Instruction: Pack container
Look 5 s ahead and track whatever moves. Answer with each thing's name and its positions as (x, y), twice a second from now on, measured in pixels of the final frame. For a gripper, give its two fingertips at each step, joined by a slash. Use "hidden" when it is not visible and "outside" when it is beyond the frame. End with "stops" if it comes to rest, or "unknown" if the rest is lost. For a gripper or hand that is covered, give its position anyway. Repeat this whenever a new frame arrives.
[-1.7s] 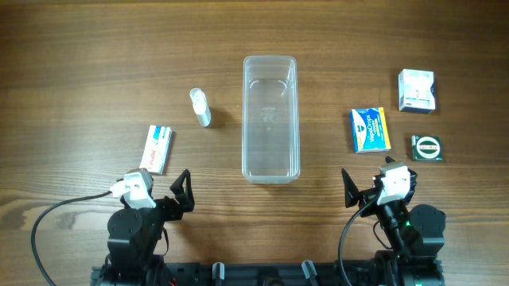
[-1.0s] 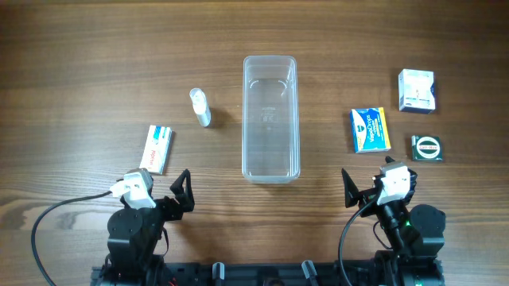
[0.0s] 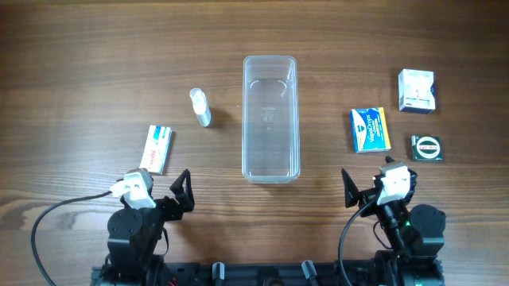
robot's right gripper: (345, 171)/(385, 158) (345, 171)/(385, 158) (338, 166)/(372, 154) (347, 132)/(386, 117) (353, 121)/(391, 112) (358, 124)/(394, 117) (354, 129)/(387, 122) (353, 133)/(386, 126) stops

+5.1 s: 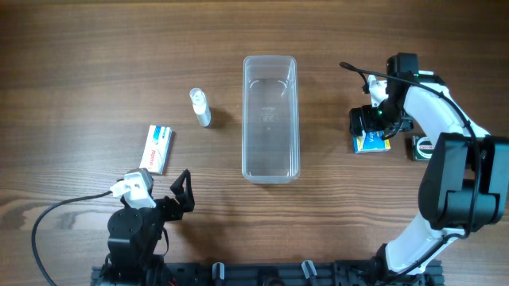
blue and yellow VapoDrops box: (370, 130) (370, 130) (371, 129) (323, 94) (285, 79) (272, 88) (272, 93) (272, 96) (271, 100) stops
robot's right gripper: (353, 131)/(386, 127) (354, 136)/(386, 132) (357, 131)/(382, 128) (344, 87)/(371, 89) (257, 75)/(286, 74) (257, 92)/(284, 91) (256, 94)/(286, 92) (347, 40)/(395, 36) (415, 70)/(456, 70) (407, 82)/(442, 86) (402, 89)/(435, 93)

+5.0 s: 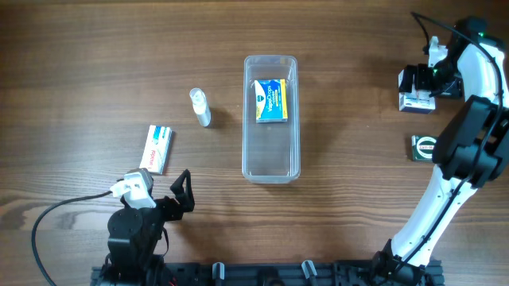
white and navy box: (417, 91) (420, 93) (418, 88) (306, 77) (286, 119) (270, 153) stops
robot's right gripper: (402, 89)/(435, 93) (405, 93)/(435, 97) (403, 90)/(427, 95) (294, 68)/(326, 64) (257, 91)/(290, 88) (258, 120)/(295, 110) (248, 124)/(286, 145) (251, 127)/(285, 151) (249, 132)/(281, 155) (253, 138)/(282, 158) (261, 144)/(277, 155)

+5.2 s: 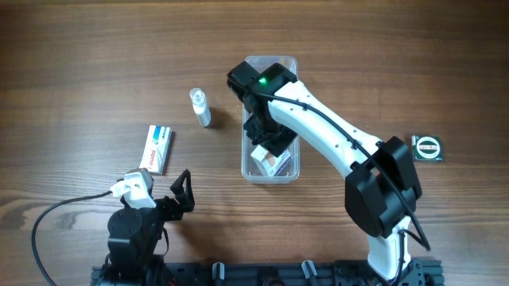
white and navy box: (271, 154) (274, 141) (274, 141) (274, 141) (273, 137) (269, 114) (265, 91) (264, 77) stops
robot's right gripper: (264, 145)/(277, 154) (272, 111)/(286, 123) (271, 134)/(291, 149) (261, 139)/(282, 155) (265, 137)/(281, 149) (264, 120)/(277, 128) (266, 75)/(276, 87) (262, 64)/(274, 90) (250, 39)/(271, 66) (257, 39)/(259, 41) (269, 68)/(270, 68)

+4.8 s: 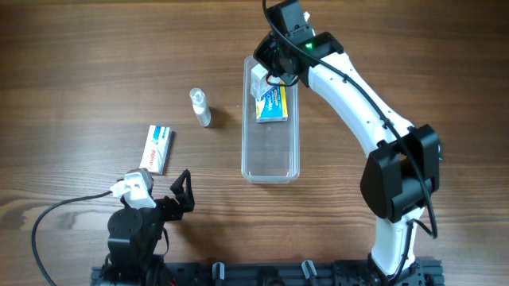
white and navy box: (266, 79) (267, 83) (269, 87) (267, 92) (269, 105) (271, 112) (271, 109) (272, 101) (274, 95) stops
robot's right gripper: (265, 59)/(266, 60) (289, 87)/(289, 87) (286, 104)/(288, 105) (282, 100)/(283, 101) (268, 105)/(268, 105) (284, 126)/(284, 127) (275, 138)/(275, 138) (271, 139)/(272, 139) (281, 128)/(281, 128) (278, 111)/(279, 112) (329, 87)/(375, 103)

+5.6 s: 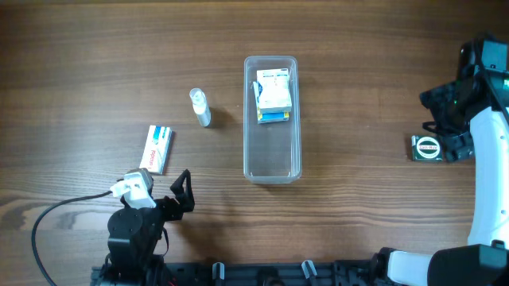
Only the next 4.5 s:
small dark green box with round logo: (427, 148) (427, 148) (427, 148) (427, 148) (427, 148) (420, 138) (401, 115) (383, 91) (321, 71) (279, 75)
robot's right gripper: (430, 109)/(447, 151) (411, 89)/(457, 90) (413, 134)/(453, 128) (405, 147)/(442, 146) (407, 145)/(445, 143) (403, 148)/(439, 147) (409, 146)/(433, 147) (401, 112)/(421, 118) (286, 61)/(309, 62) (266, 75)/(290, 75)

